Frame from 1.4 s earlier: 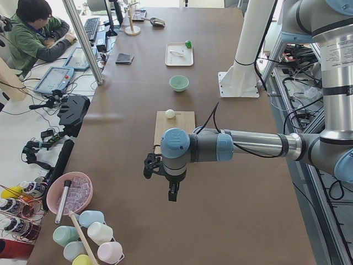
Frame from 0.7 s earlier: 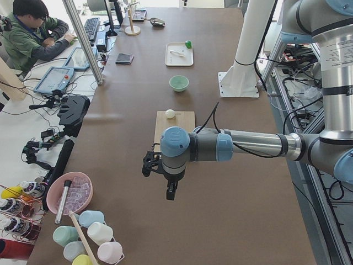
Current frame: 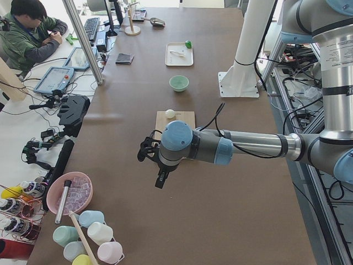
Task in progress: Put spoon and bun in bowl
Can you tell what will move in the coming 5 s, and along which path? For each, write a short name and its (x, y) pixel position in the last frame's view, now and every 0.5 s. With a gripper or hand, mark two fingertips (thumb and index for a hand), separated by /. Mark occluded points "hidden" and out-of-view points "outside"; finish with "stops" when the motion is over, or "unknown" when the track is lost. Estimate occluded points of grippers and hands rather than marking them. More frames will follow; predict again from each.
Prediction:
white spoon: (178, 53) (178, 53) (178, 53) (178, 53) (178, 53) (178, 53) (178, 53) (178, 54) (178, 59) (178, 64) (177, 70)
left gripper: (158, 188)/(159, 185) (150, 180)/(152, 177) (143, 172)/(144, 169) (137, 166)/(139, 163) stops
right gripper: (181, 3)/(181, 1) (177, 6)/(177, 4) (173, 9)/(173, 7) (170, 16)/(170, 15) (170, 35)/(170, 33) (171, 45)/(172, 42) (173, 54)/(173, 52) (173, 54)/(174, 53) (172, 58)/(173, 57) (172, 63)/(172, 62) (171, 66)/(171, 64)
hand on the left: (51, 37)/(49, 42) (53, 36)/(54, 39) (56, 34)/(59, 36) (58, 33)/(63, 34) (58, 33)/(63, 34) (58, 33)/(63, 34) (58, 34)/(63, 34) stops

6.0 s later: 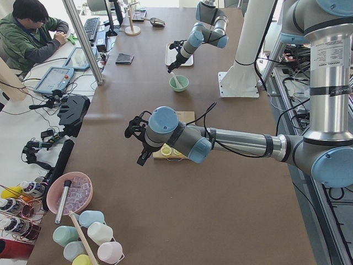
white round bun: hidden hidden (170, 114) (170, 114) (170, 113) (172, 110) (174, 94) (176, 84) stops
left gripper: (140, 165)/(141, 162) (149, 147)/(150, 143) (158, 129)/(159, 124) (164, 121)/(165, 115) (167, 120)/(168, 114) (169, 113)/(170, 108) (172, 95)/(172, 91) (174, 85)/(175, 82) (174, 89)/(174, 86) (164, 102)/(165, 98) (155, 114)/(156, 110)
right gripper: (169, 72)/(169, 70) (164, 49)/(165, 47) (160, 26)/(160, 24) (159, 13)/(160, 11) (162, 8)/(162, 7) (162, 8)/(162, 7) (165, 9)/(166, 8) (168, 10)/(168, 8) (169, 9)/(169, 8) (173, 7)/(173, 5) (177, 5)/(177, 3)
hand on the left: (59, 33)/(63, 35) (58, 34)/(60, 38) (58, 36)/(56, 41) (57, 37)/(52, 43) (55, 39)/(48, 46) (52, 39)/(46, 47) (53, 38)/(46, 46) (55, 33)/(51, 40) (61, 25)/(64, 29) (71, 25)/(76, 26) (82, 24)/(89, 22)
hand on the right: (60, 33)/(65, 34) (61, 33)/(66, 35) (62, 34)/(66, 35) (66, 36)/(70, 37) (71, 38)/(76, 39) stops

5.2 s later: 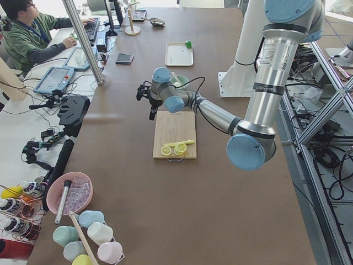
left gripper: (151, 120)/(152, 115) (153, 151)/(154, 145) (155, 182)/(156, 176) (157, 214)/(157, 206) (160, 218)/(161, 210) (164, 221)/(164, 214) (165, 223)/(166, 215) (164, 223)/(165, 215) (168, 225)/(168, 217) (171, 227)/(171, 219) (175, 229)/(175, 221)
right gripper: (178, 4)/(178, 2) (179, 4)/(179, 3) (180, 5)/(180, 3) (180, 6)/(180, 4) (180, 6)/(180, 4) (180, 6)/(180, 4) (180, 6)/(180, 4) (180, 7)/(180, 5) (182, 7)/(182, 6) (183, 8)/(183, 6) (185, 8)/(185, 7)
hand on the left: (86, 24)/(94, 21) (73, 29)/(78, 29) (60, 34)/(61, 38) (47, 39)/(44, 46) (49, 38)/(45, 46) (51, 38)/(46, 45) stops

